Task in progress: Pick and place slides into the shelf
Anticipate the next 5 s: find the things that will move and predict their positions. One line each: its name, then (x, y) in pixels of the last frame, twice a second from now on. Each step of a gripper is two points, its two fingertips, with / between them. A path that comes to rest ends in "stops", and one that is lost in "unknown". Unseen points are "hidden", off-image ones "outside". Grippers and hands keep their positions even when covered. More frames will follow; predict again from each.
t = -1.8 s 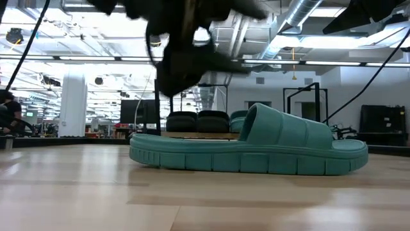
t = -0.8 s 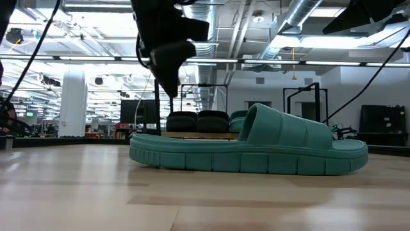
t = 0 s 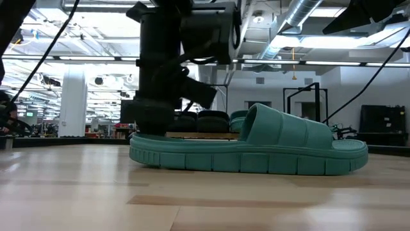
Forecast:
teal slide sandal: (249, 146) (257, 147) (280, 150) (307, 151) stops
robot's left gripper: (155, 164)/(155, 164) (164, 167)/(164, 167) (246, 133)/(246, 133) (286, 106)/(286, 106) (233, 40)/(233, 40) outside outside outside (118, 17)/(118, 17) (128, 47)/(128, 47) (128, 46)/(128, 46)
robot's right gripper: (324, 33)/(325, 31) (324, 33)/(325, 31) (324, 33)/(325, 31) (322, 30)/(324, 29) (316, 22)/(319, 24) (311, 24)/(313, 25) (313, 19)/(314, 20) outside/(320, 4) (307, 26)/(307, 34) (327, 85)/(327, 93) (350, 35)/(346, 42)

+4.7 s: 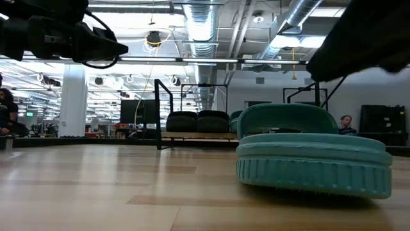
teal slide sandal: (307, 151) (307, 151) (307, 151) (304, 152) (302, 153) (301, 154) (301, 156) (300, 157) (300, 158) (314, 155) (378, 119)
robot's left gripper: (128, 47)/(128, 47) (128, 47)/(128, 47) (125, 58)/(125, 58) (124, 62)/(124, 62) (124, 62)/(124, 62) (123, 65)/(123, 65) (123, 65)/(123, 65) (116, 65)/(116, 65) (101, 64)/(101, 64) (96, 59)/(96, 59) (100, 63)/(100, 63)
robot's right gripper: (314, 73)/(314, 80) outside/(404, 65) (333, 123)/(329, 123) (310, 130)/(307, 130) (320, 129)/(315, 132) (319, 120)/(298, 138) (335, 199)/(313, 188) (310, 219)/(296, 207) (283, 206)/(283, 205) (353, 172)/(353, 172) (379, 86)/(379, 86)

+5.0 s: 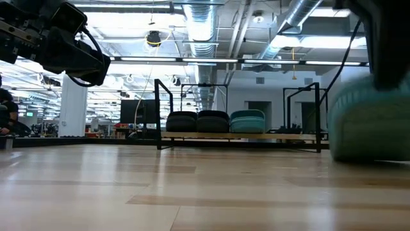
teal slide sandal: (378, 119) (327, 94) (291, 67) (269, 31) (253, 9) (258, 14) (272, 29) (285, 44) (286, 51) (285, 58) (278, 68)
robot's left gripper: (100, 63)/(100, 63) (100, 63)/(100, 63) (100, 66)/(100, 66) (94, 79)/(94, 79) (99, 87)/(99, 87) (102, 88)/(102, 88) stops
robot's right gripper: (379, 86)/(379, 86) (324, 65)/(324, 65) (303, 1)/(303, 1) outside outside outside outside (291, 13)/(291, 13) (303, 31)/(303, 31) (297, 30)/(297, 30) (286, 32)/(286, 32)

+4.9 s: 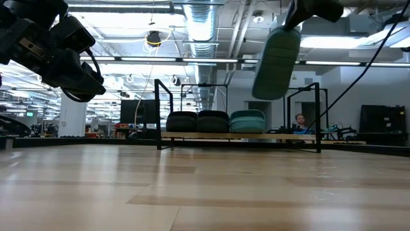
teal slide sandal: (277, 64) (284, 85) (285, 99) (282, 100) (283, 106) (286, 114) (288, 119) (288, 122) stops
robot's left gripper: (104, 89)/(104, 89) (102, 94)/(102, 94) (102, 93)/(102, 93) (102, 93)/(102, 93) (102, 93)/(102, 93) (102, 93)/(102, 93) (102, 93)/(102, 93) (102, 93)/(102, 93) (102, 93)/(102, 93) (106, 81)/(106, 81) outside
robot's right gripper: (286, 30)/(286, 30) (290, 57)/(290, 57) (288, 70)/(288, 70) (285, 69)/(285, 69) (288, 82)/(288, 82) (292, 96)/(292, 96) (296, 107)/(296, 107) (295, 113)/(293, 110) (298, 114)/(289, 104) outside outside

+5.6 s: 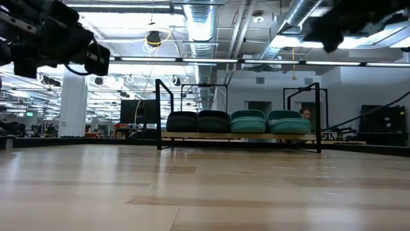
robot's left gripper: (91, 33)/(91, 33) (92, 36)/(92, 36) (92, 43)/(92, 43) (92, 44)/(92, 44) (92, 45)/(92, 45) (98, 49)/(98, 49) (99, 51)/(99, 51) (99, 54)/(99, 54) (98, 54)/(98, 54) (98, 54)/(98, 54) (95, 44)/(95, 44)
robot's right gripper: (310, 28)/(301, 41) (323, 117)/(312, 118) (303, 129)/(296, 127) (303, 127)/(298, 124) (302, 124)/(295, 122) (272, 107)/(264, 106) (259, 119)/(252, 118) (250, 136)/(244, 134) (259, 138)/(254, 136) (261, 139)/(257, 136) (251, 91)/(242, 92)

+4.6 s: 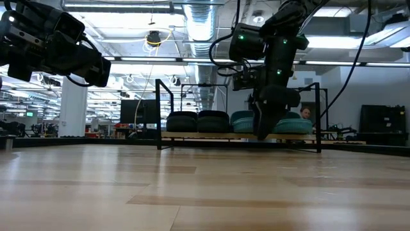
robot's left gripper: (98, 54)/(98, 54) (88, 24)/(88, 24) (67, 24)/(67, 24) (49, 16)/(49, 16) (43, 22)/(43, 22) outside (58, 23)/(58, 23) (108, 61)/(108, 61) stops
robot's right gripper: (261, 139)/(257, 136) (245, 44)/(237, 49) outside (327, 21)/(308, 34) (351, 35)/(325, 48) outside (380, 28)/(348, 40) (367, 50)/(340, 60) stops

